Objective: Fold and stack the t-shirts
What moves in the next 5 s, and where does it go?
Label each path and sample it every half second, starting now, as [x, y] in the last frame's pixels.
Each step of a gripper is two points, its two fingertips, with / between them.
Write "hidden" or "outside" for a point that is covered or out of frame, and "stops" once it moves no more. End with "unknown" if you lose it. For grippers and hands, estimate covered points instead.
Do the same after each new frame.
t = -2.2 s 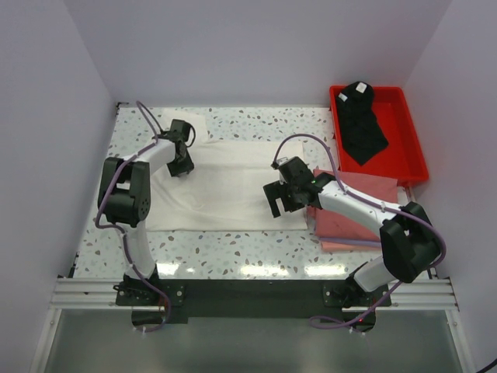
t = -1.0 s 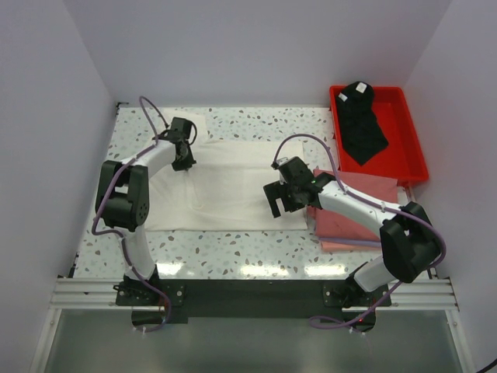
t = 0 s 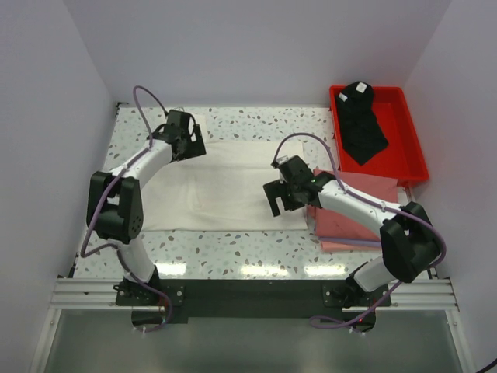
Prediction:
white t-shirt with red print: [221, 182] [217, 185] [211, 191] [207, 203] stops
robot's left gripper: [176, 159]/[200, 153] [154, 193]/[176, 181] [148, 207]/[167, 191] [142, 227]/[160, 207] [135, 197]/[154, 176] [135, 123]/[156, 110] [140, 128]/[158, 121] [146, 132]/[156, 128] [152, 131]/[152, 131] [154, 138]/[154, 137] [159, 138]/[159, 138]
robot's right gripper: [273, 212]/[296, 202] [261, 214]/[283, 205] [259, 222]/[281, 212] [264, 235]/[287, 225] [261, 205]/[286, 196] [274, 190]/[300, 185] [274, 189]/[300, 183] [274, 190]/[300, 184] [274, 191]/[300, 185] [269, 157]/[294, 156] [280, 148]/[301, 149]

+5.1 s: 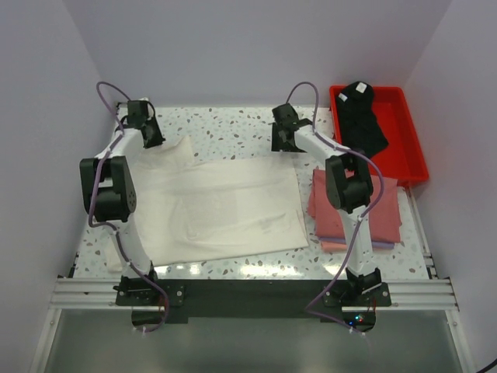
white t-shirt with red print: [205, 206] [205, 207] [205, 208] [205, 209] [206, 213] [209, 218] [211, 223] [209, 226] [207, 228] [207, 228] [207, 222]
robot's left gripper: [160, 142]/[160, 142] [160, 153]/[160, 153] [159, 155]/[159, 155] [154, 153]/[154, 153] [144, 171]/[145, 171] [132, 194]/[132, 194] [127, 210]/[127, 210] [125, 215]/[125, 215] [117, 244]/[136, 219] [127, 226]/[146, 203] [148, 233]/[165, 213]
robot's right gripper: [280, 150]/[301, 150] [283, 153]/[294, 153] [287, 156]/[292, 157] [290, 159]/[290, 159] [294, 162]/[295, 162] [297, 164]/[298, 164] [300, 170]/[300, 170] [303, 185]/[304, 185] [298, 199]/[309, 196] [272, 200]/[296, 192] [252, 216]/[273, 207]

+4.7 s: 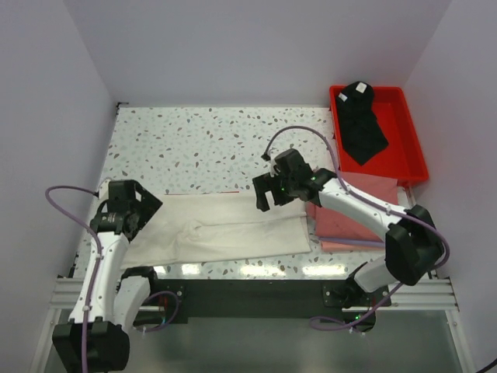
white t-shirt with red print: [207, 228] [208, 219] [222, 202] [234, 190] stops
robot's left gripper: [139, 227]/[157, 205] [148, 223]/[165, 203] [176, 155]/[194, 141] [224, 133]/[243, 123] [225, 132]/[245, 124] [208, 121]/[232, 115] [184, 156]/[209, 150] [182, 175]/[206, 166] [198, 234]/[221, 227] [202, 262]/[214, 258] [210, 265]/[210, 265]
robot's right gripper: [258, 206]/[280, 196] [252, 219]/[273, 209] [244, 255]/[261, 239] [238, 277]/[249, 257] [232, 271]/[242, 250] [246, 197]/[266, 185] [266, 168]/[291, 162] [268, 179]/[291, 175] [263, 224]/[284, 215] [266, 244]/[288, 235] [267, 253]/[288, 245]

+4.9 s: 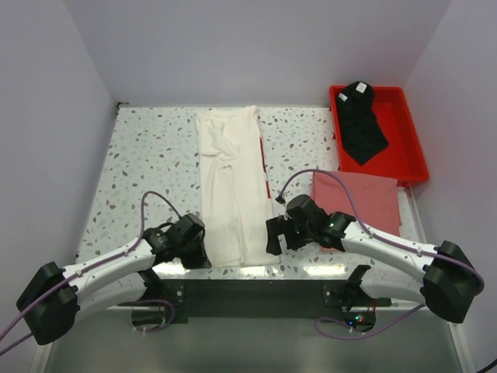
white t-shirt with red print: [236, 188] [236, 188] [236, 190] [236, 192] [235, 179] [234, 168] stops
robot's left gripper: [209, 265]/[209, 265] [209, 265]/[209, 265] [206, 266]/[206, 266] [206, 266]/[206, 266] [214, 219]/[214, 219] [208, 182]/[208, 182] [208, 177]/[208, 177] [197, 180]/[219, 171] [192, 206]/[214, 196] [198, 224]/[208, 219] [206, 223]/[206, 223]
robot's right gripper: [267, 251]/[288, 242] [271, 262]/[283, 257] [276, 262]/[276, 262] [276, 264]/[276, 264] [263, 212]/[263, 212] [258, 176]/[258, 176] [261, 172]/[261, 171] [253, 172]/[273, 170] [263, 197]/[286, 193] [264, 208]/[285, 206] [267, 210]/[280, 210]

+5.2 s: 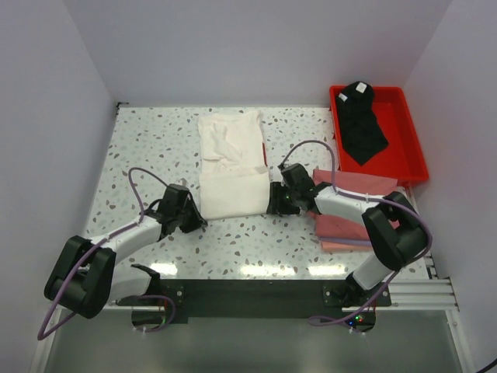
white t-shirt with red print: [234, 166] [234, 166] [234, 166] [235, 170] [237, 187] [236, 203] [237, 208] [238, 204] [238, 200] [239, 197] [239, 196]
robot's left gripper: [206, 223]/[206, 223] [202, 221]/[204, 220] [200, 218]/[205, 215] [202, 218]/[202, 218] [190, 212]/[190, 212] [184, 211]/[184, 211] [190, 190]/[190, 190] [194, 174]/[194, 174] [197, 168]/[197, 168] [201, 166]/[203, 165] [186, 158]/[209, 149]
robot's right gripper: [267, 212]/[279, 212] [270, 212]/[271, 212] [270, 213]/[270, 213] [271, 216]/[271, 216] [278, 233]/[278, 233] [281, 235]/[281, 235] [280, 206]/[281, 206] [279, 185]/[280, 185] [275, 176]/[275, 176] [276, 173]/[276, 173] [270, 159]/[292, 157]

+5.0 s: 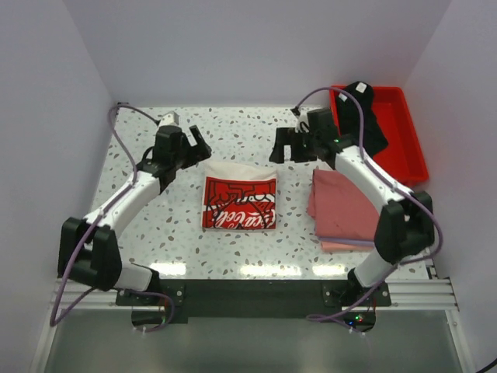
white t-shirt with red print: [239, 196] [239, 196] [239, 196] [239, 196] [251, 201] [284, 210] [311, 208] [322, 200] [330, 196] [338, 194] [343, 194]
robot's left gripper: [186, 158]/[209, 149] [162, 183]/[185, 171] [158, 201]/[181, 188] [160, 204]/[183, 191] [162, 204]/[185, 191] [166, 201]/[188, 188] stops
robot's right gripper: [270, 159]/[293, 157] [275, 175]/[295, 174] [265, 198]/[283, 197] [262, 197]/[271, 196] [268, 201]/[269, 201] [315, 201]/[316, 200] [331, 190]/[332, 190] [327, 180]/[328, 179] [336, 174]/[337, 174] [359, 176]/[360, 176] [376, 180]/[378, 179]

